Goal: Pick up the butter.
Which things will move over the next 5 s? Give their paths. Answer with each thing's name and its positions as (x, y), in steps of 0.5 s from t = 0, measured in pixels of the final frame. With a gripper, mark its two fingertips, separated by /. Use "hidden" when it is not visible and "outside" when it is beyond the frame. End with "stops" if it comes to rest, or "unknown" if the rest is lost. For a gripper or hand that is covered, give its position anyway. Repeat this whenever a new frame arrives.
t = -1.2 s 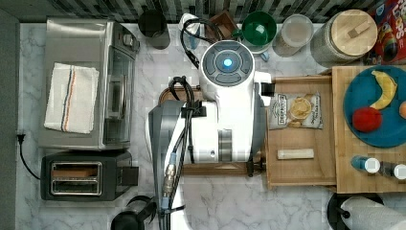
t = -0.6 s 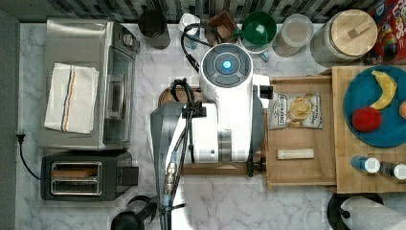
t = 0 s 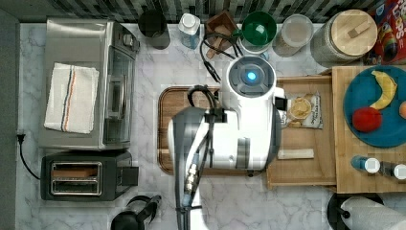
gripper: (239, 115)/(235, 111) (260, 122)/(257, 116) (281, 133)/(277, 126) (294, 139)/(286, 118) (314, 149)/(308, 120) (323, 164)/(322, 136) (302, 171)/(300, 144) (296, 172)/(295, 147) (300, 169)/(299, 143) (299, 167)/(298, 143) (303, 154)/(303, 144)

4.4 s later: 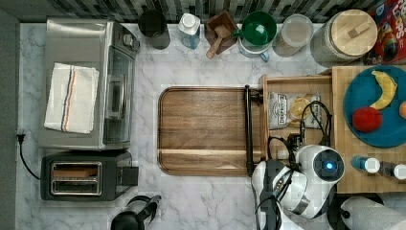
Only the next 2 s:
gripper: (298, 168)/(297, 143) (303, 156)/(302, 143) (302, 153)/(302, 146) (304, 155)/(303, 150) (299, 166)/(299, 160)

